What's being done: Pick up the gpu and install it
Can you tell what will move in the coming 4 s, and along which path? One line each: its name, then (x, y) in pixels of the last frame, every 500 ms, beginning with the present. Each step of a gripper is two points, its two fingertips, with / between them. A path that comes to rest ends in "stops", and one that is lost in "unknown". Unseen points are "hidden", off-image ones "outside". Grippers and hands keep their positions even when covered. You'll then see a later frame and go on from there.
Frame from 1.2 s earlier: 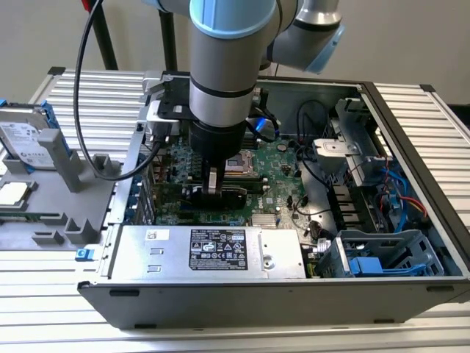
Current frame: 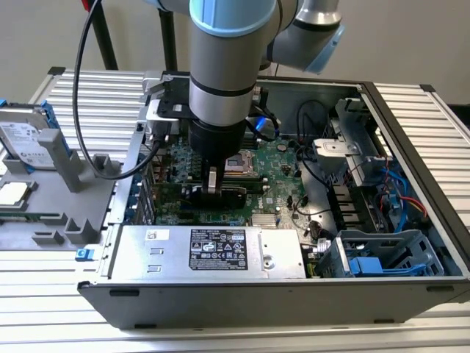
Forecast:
gripper: (207, 198)/(207, 198) (207, 201)/(207, 201) (207, 202)/(207, 202) (207, 202)/(207, 202) (207, 202)/(207, 202) (209, 179)/(206, 219) (209, 179)/(206, 219) (209, 173)/(206, 213) (209, 165)/(207, 205)

